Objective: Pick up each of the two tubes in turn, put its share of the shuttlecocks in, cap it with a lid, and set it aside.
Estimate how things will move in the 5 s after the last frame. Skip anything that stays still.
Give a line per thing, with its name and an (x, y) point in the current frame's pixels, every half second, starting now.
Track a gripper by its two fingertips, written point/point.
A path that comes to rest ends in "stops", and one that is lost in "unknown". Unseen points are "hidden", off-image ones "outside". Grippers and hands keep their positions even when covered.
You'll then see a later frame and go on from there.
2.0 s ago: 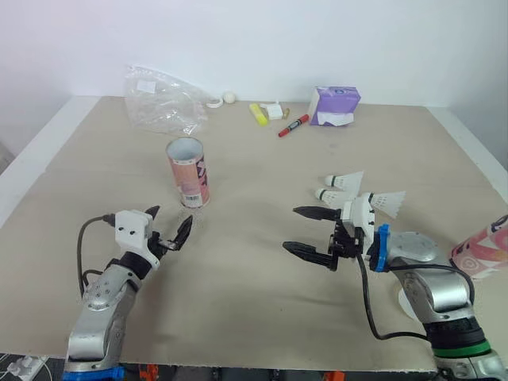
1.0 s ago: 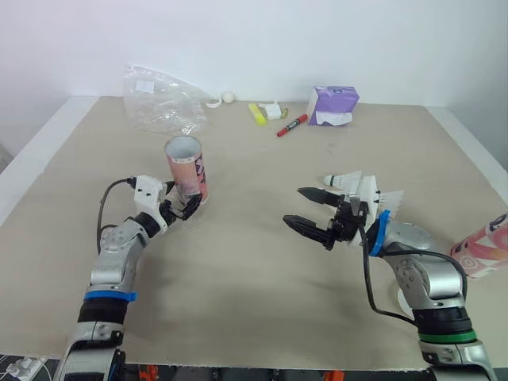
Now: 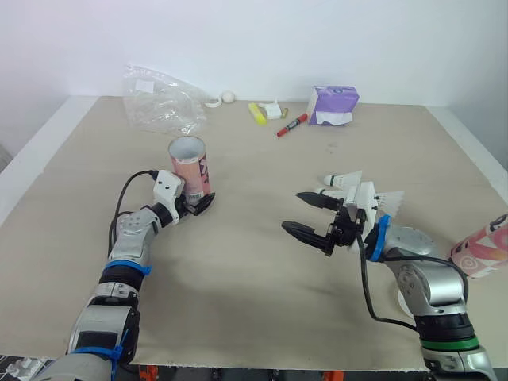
pink shuttlecock tube with X pattern: (190, 170) (191, 169) (211, 184) (245, 209) (265, 227) (273, 233) stops
white shuttlecock: (335, 199) (335, 199) (335, 199) (335, 199) (335, 199) (335, 199) (335, 199) (335, 199) (335, 199) (334, 198) (343, 185)
left gripper: (188, 180)/(215, 193) (190, 180)/(214, 191) (207, 194)/(224, 208) (235, 218)/(240, 239) (246, 233)/(249, 257) (250, 237)/(252, 263) stops
right gripper: (296, 194)/(281, 225) (295, 195)/(280, 225) (297, 201)/(283, 234) (302, 211)/(287, 248) (307, 217)/(292, 253) (321, 209)/(301, 234) (337, 196)/(311, 206) (342, 194)/(315, 203) (348, 196)/(321, 203) (336, 193)/(313, 198) (340, 189)/(326, 192)

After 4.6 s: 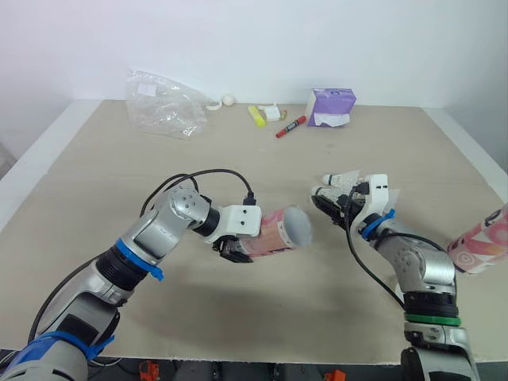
white shuttlecock: (333, 198) (346, 182) (356, 170) hidden hidden hidden hidden hidden hidden hidden hidden
white shuttlecock: (383, 202) (383, 202) (383, 202) (383, 202) (383, 202) (383, 202) (383, 202) (383, 202) (396, 200) (360, 154) (326, 197)
right gripper: (333, 193)/(311, 197) (341, 188)/(329, 191) (348, 182)/(343, 188) (352, 175)/(337, 194) (356, 168)/(332, 200) (366, 178)/(345, 200) (376, 188)/(358, 201) (386, 198)/(371, 201) (387, 199)/(383, 202) (354, 168)/(350, 171) (335, 202)/(322, 215)

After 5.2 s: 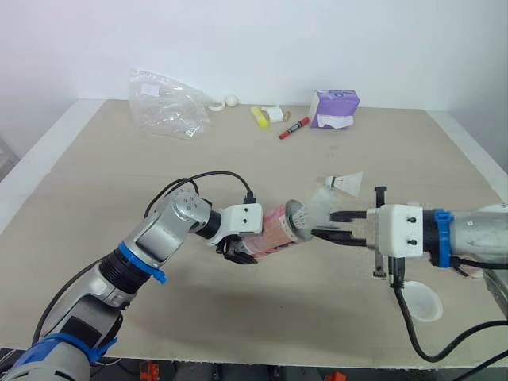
white shuttlecock: (345, 183) (345, 183) (345, 183) (345, 183) (348, 179) (351, 174) (342, 178) (323, 195) (304, 213) (292, 224) (292, 224)
right gripper: (327, 216)/(311, 232) (345, 195)/(325, 207) (364, 174)/(338, 183) (352, 179)/(332, 185) (345, 177)/(335, 181) (342, 179)/(338, 181) (335, 189)/(331, 193) (318, 202)/(315, 205) (301, 214)/(299, 218) (290, 219)/(289, 224) (287, 212)/(286, 217)

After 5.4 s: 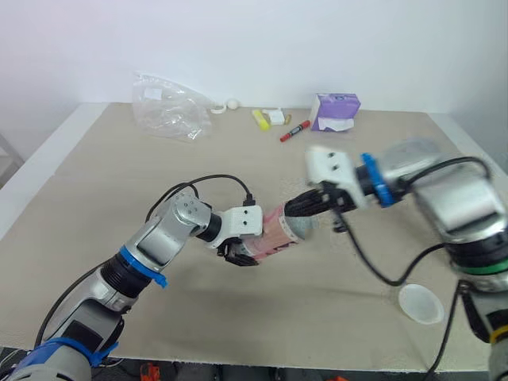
pink shuttlecock tube with X pattern: (277, 231) (276, 232) (291, 233) (294, 244) (293, 244) (292, 243) stops
white shuttlecock: (292, 225) (290, 225) (296, 223) (299, 235) (299, 234) (298, 233) (297, 231) (296, 229) hidden (296, 229) (296, 229)
round white plastic lid: (422, 304) (427, 308) (433, 312) (433, 312) (432, 311) (430, 309) (364, 252) (315, 216) (302, 219) (300, 220) (304, 217)
left gripper: (256, 238)/(260, 264) (260, 237)/(263, 264) (292, 240)/(297, 268) (295, 250)/(299, 279) (295, 250)/(299, 278) (294, 249)/(298, 278) (293, 248)/(297, 276) stops
right gripper: (285, 207)/(284, 212) (349, 214)/(348, 219) (381, 259)/(379, 264) (420, 265)/(418, 284) (428, 275)/(425, 295) (425, 289)/(422, 294) (357, 228)/(356, 234) (306, 192)/(305, 198) (291, 196)/(291, 202) (290, 195)/(290, 201) (293, 193)/(294, 199)

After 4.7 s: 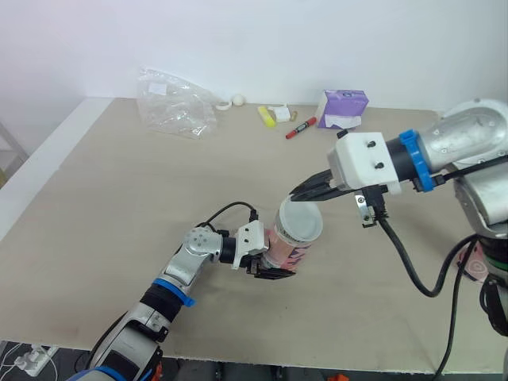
right gripper: (291, 194)/(291, 199) (295, 193)/(296, 198) (293, 200)/(293, 206) (290, 199)/(290, 205) (291, 186)/(291, 201) (294, 164)/(297, 195) (290, 189)/(291, 203) (286, 211)/(285, 216) (294, 216)/(294, 221) (317, 221)/(316, 227) (325, 226)/(321, 236)

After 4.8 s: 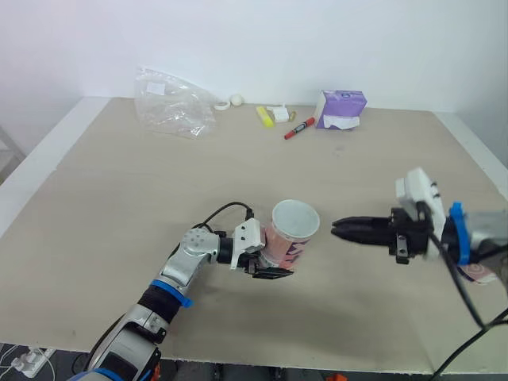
pink shuttlecock tube with X pattern: (289, 237) (286, 236) (284, 235) (280, 234) (271, 235) (274, 235) (328, 223) (408, 206) (429, 209) (426, 210) (424, 211)
round white plastic lid: (295, 218) (292, 218) (288, 217) (284, 217) (274, 217) (276, 218) (337, 203) (428, 181) (454, 184) (451, 187) (448, 189)
left gripper: (290, 245)/(294, 273) (275, 240)/(279, 272) (261, 235)/(264, 271) (248, 231)/(251, 270) (242, 230)/(246, 269) (242, 230)/(246, 269) (244, 229)/(248, 268) (250, 227)/(254, 266) (256, 225)/(261, 264) (255, 223)/(261, 261) (254, 221)/(260, 258)
right gripper: (332, 224)/(331, 231) (315, 228)/(307, 244) (298, 233)/(283, 257) (281, 236)/(260, 267) (265, 233)/(244, 264) (265, 237)/(249, 259) (317, 225)/(297, 241) (396, 207)/(370, 214) (419, 207)/(393, 213) (425, 231)/(392, 234) (431, 254)/(391, 255)

